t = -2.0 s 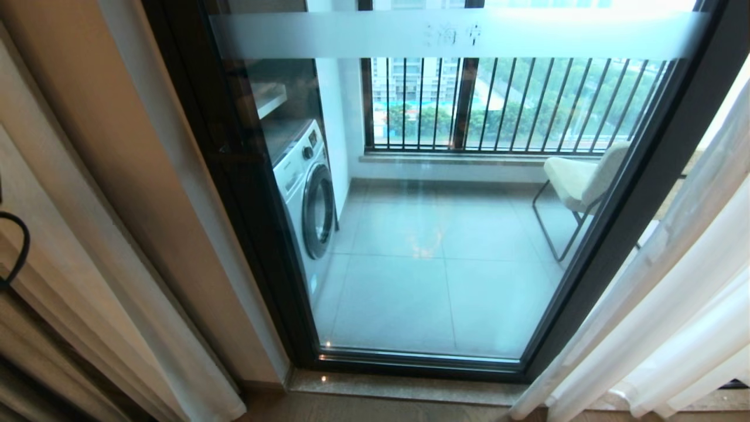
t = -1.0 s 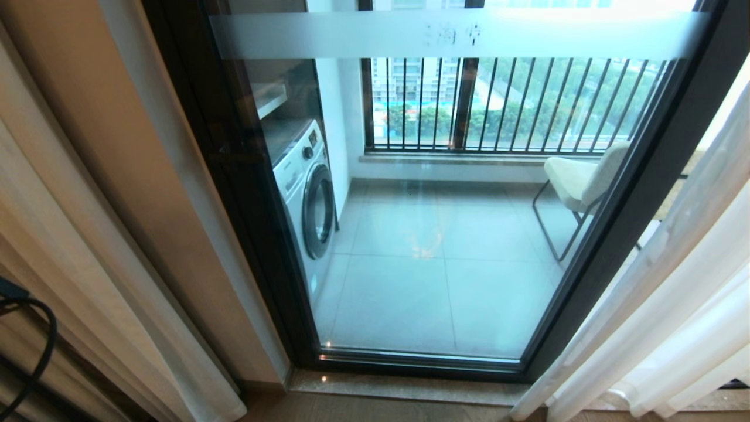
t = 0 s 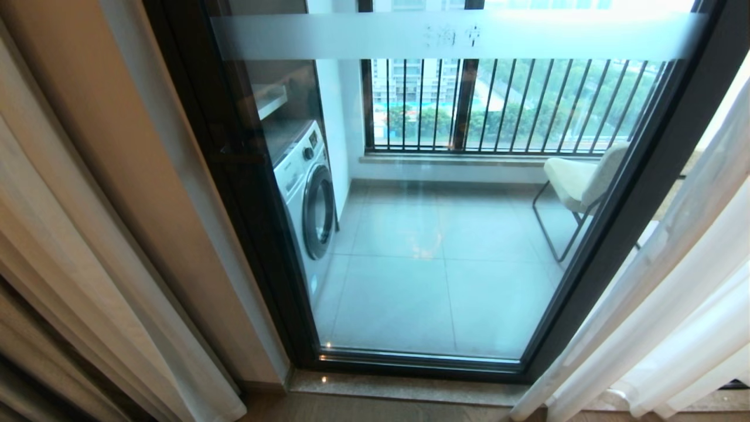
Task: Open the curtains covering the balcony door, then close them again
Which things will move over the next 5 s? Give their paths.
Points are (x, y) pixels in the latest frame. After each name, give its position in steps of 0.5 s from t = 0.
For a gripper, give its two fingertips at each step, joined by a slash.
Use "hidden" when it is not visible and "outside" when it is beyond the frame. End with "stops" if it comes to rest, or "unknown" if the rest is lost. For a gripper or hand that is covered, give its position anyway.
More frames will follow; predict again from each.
white sheer curtain: (673, 307) (673, 307) (673, 307) (673, 307) (673, 307) (673, 307) (673, 307) (673, 307) (673, 307) (665, 291) (650, 265)

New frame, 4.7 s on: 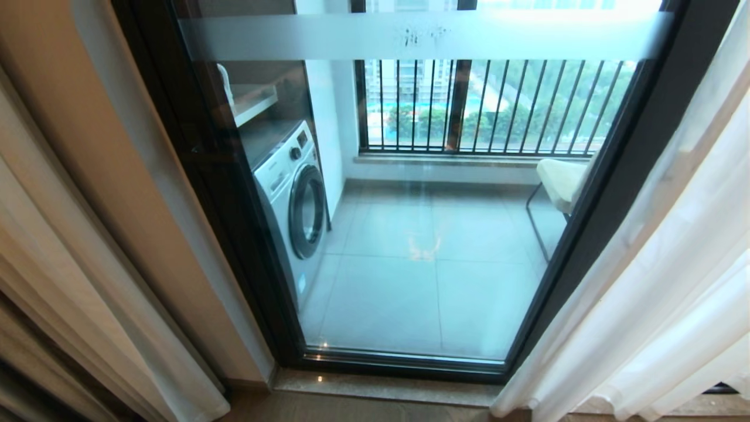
white sheer curtain: (661, 284) (644, 256) (628, 228) (609, 211) (601, 209) stops
robot's right gripper: outside outside outside outside outside outside outside outside outside outside (735, 310)/(735, 307)

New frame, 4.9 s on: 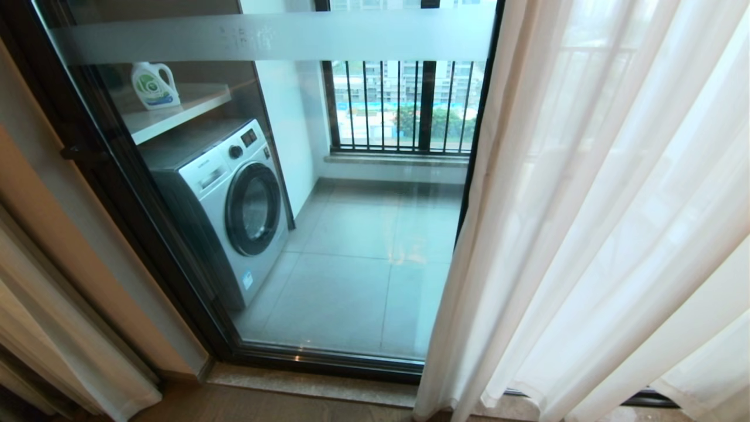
robot's right gripper: outside (588, 249)/(588, 247) (542, 204)/(543, 202) (520, 179)/(521, 178) (487, 181)/(512, 164) (466, 188)/(509, 165) (457, 175)/(509, 156) (462, 166)/(519, 152) (464, 159)/(522, 147) (460, 162)/(517, 150) (455, 160)/(511, 149)

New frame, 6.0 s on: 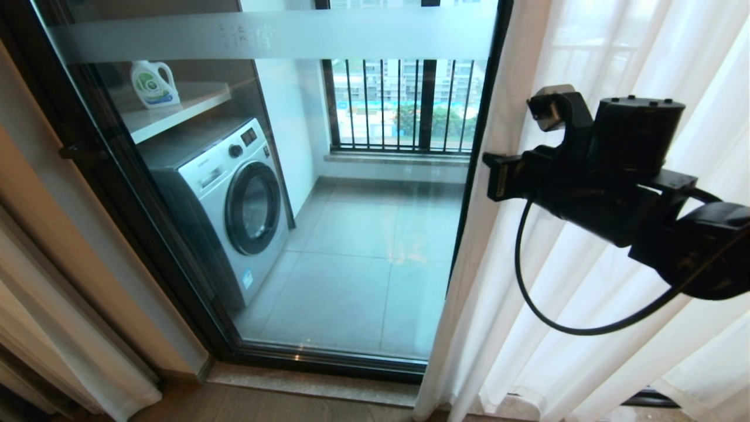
white sheer curtain: (606, 209) (608, 209) (613, 210) (620, 214) (630, 220) (639, 226) (644, 227) (641, 226) stops
robot's right gripper: (485, 147)/(487, 146) (491, 153)/(493, 152) (518, 137)/(520, 137) (555, 129)/(557, 129) (590, 148)/(592, 148) (641, 173)/(643, 173) (666, 150)/(669, 150) (652, 146)/(655, 146) (651, 146)/(653, 146) (645, 148)/(647, 148) (638, 150)/(640, 150)

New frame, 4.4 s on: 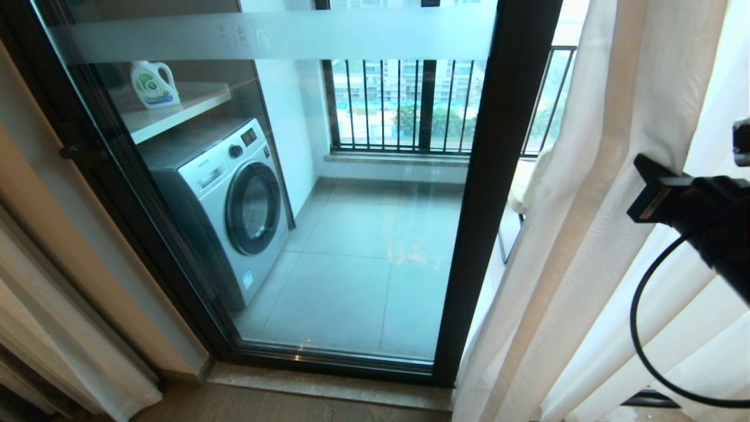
white sheer curtain: (639, 224) (638, 223) (629, 223) (609, 217) (586, 209) (570, 208) (559, 207) (551, 207) (550, 207) (556, 208) (562, 209)

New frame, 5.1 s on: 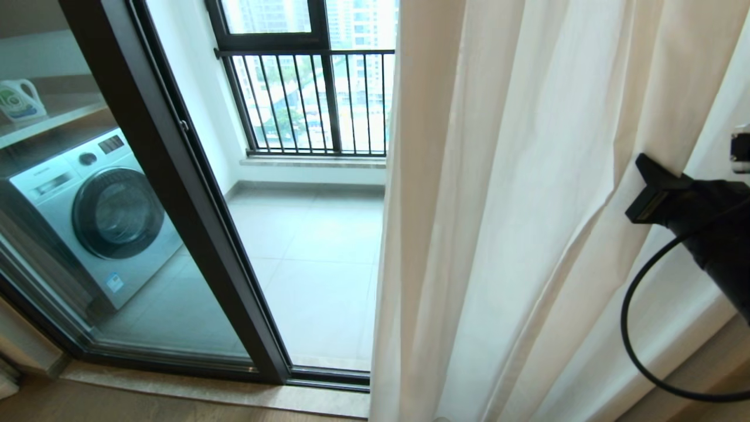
white sheer curtain: (562, 209) (562, 208) (559, 208) (563, 210) (573, 215) (592, 222) (622, 232) (644, 250) (660, 266) (667, 272) (670, 277)
robot's right gripper: (649, 150)/(651, 150) (674, 140)/(677, 140) (731, 139)/(734, 140) outside outside stops

